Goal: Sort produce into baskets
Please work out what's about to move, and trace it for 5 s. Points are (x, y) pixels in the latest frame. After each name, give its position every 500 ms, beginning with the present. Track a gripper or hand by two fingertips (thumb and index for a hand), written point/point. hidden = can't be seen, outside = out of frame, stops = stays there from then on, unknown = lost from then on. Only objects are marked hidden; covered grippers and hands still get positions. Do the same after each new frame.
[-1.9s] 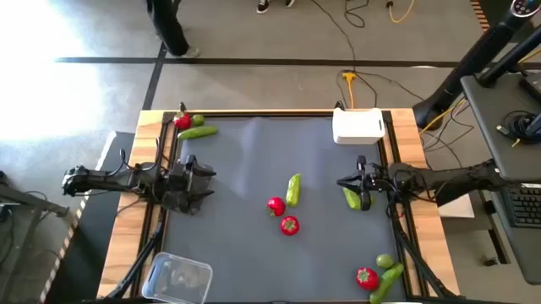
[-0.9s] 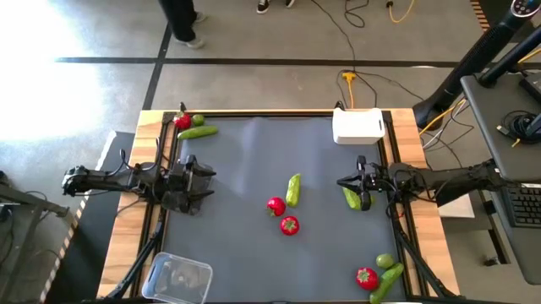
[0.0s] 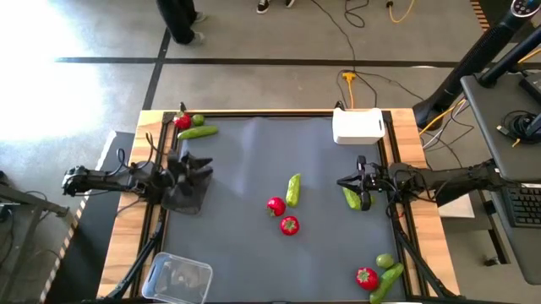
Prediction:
human hand: outside outside outside outside outside (184, 284)/(176, 292) (186, 276)/(176, 285) (187, 270)/(176, 280) (186, 266)/(175, 277) (185, 266)/(174, 277) (185, 270)/(173, 282)
robot's left gripper: (213, 160)/(213, 170) (207, 150)/(209, 158) (189, 125)/(202, 129) (182, 113)/(199, 110) (175, 122)/(190, 109) (175, 124)/(187, 110) (176, 128)/(187, 115) stops

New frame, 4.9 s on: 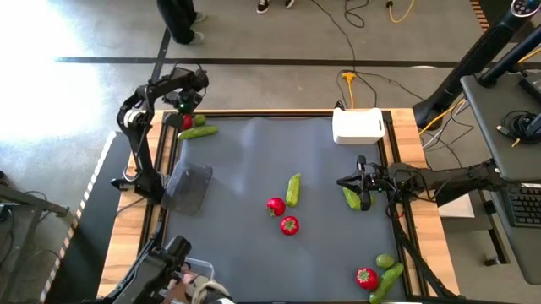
red bell pepper: (184, 122) (181, 117) (181, 119) (188, 139) hidden hidden hidden (199, 181) stops
human hand: (185, 267)/(173, 279) (184, 282)/(173, 291) (183, 295)/(173, 301) outside outside outside outside outside outside outside outside
robot's left gripper: (178, 126)/(185, 117) (175, 119)/(185, 111) (173, 115)/(187, 109) (180, 143)/(197, 145) (186, 174)/(201, 177) (194, 176)/(209, 178) (193, 173)/(210, 174) (192, 171)/(209, 173) (220, 168)/(234, 178) (254, 198)/(260, 216) (269, 203)/(278, 222)

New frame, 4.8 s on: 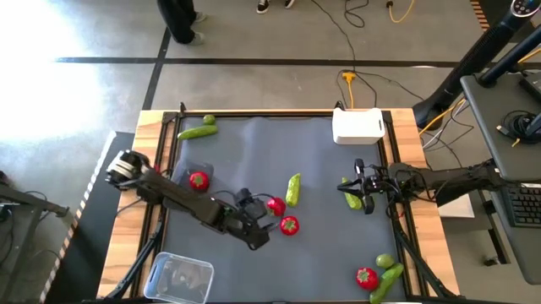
red bell pepper: (276, 206) (276, 206) (274, 204) (277, 203) hidden hidden hidden (195, 194) (195, 197) (195, 198) hidden
robot's left gripper: (265, 204)/(273, 223) (273, 201)/(282, 220) (270, 193)/(280, 210) (271, 196)/(280, 211) (265, 196)/(273, 209) (193, 190)/(203, 202) (186, 195)/(197, 206) (188, 191)/(198, 204) (186, 190)/(198, 204) (199, 188)/(210, 203) (259, 211)/(260, 232)

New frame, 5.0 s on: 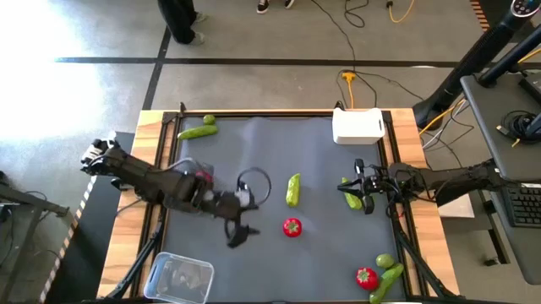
robot's left gripper: (259, 211)/(260, 232) (267, 235)/(266, 257) (285, 226)/(286, 247) (293, 223)/(294, 244) (293, 215)/(295, 236) (296, 217)/(297, 237) (295, 216)/(296, 235) (292, 217)/(293, 232) (243, 180)/(250, 194) (182, 162)/(197, 168) (180, 164)/(195, 169)

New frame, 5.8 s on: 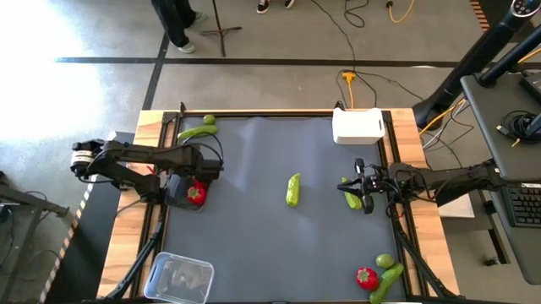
robot's left gripper: (177, 165)/(193, 171) (177, 164)/(194, 169) (180, 162)/(197, 168) (177, 160)/(196, 166) (184, 161)/(192, 164) (186, 166)/(187, 166) (194, 163)/(194, 163) (256, 189)/(256, 189) (287, 233)/(287, 234) (300, 240)/(300, 241) (288, 234)/(288, 234)
robot's right gripper: (337, 189)/(337, 189) (337, 189)/(337, 189) (337, 189)/(337, 189) (337, 189)/(337, 189) (337, 189)/(337, 189) (337, 189)/(337, 189) (337, 189)/(337, 189) (337, 189)/(337, 189) (337, 189)/(337, 189) (337, 189)/(337, 189) (340, 178)/(340, 178)

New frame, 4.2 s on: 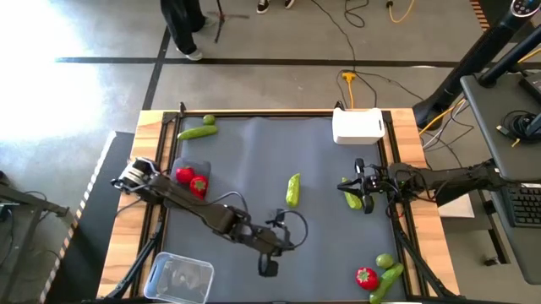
robot's left gripper: (295, 247)/(295, 247) (299, 235)/(299, 235) (285, 238)/(285, 238) (270, 236)/(270, 236) (264, 245)/(264, 245) (261, 259)/(261, 259) (256, 267)/(256, 267) (242, 269)/(242, 269) (234, 272)/(233, 272) (231, 276)/(231, 276) (238, 266)/(237, 267)
robot's right gripper: (337, 189)/(337, 189) (337, 187)/(337, 187) (338, 182)/(338, 182) (334, 220)/(334, 220) (363, 281)/(367, 267) (374, 302)/(379, 280) (370, 296)/(373, 273) (365, 288)/(368, 269) (313, 268)/(315, 251) (281, 237)/(283, 221) (282, 237)/(284, 219)

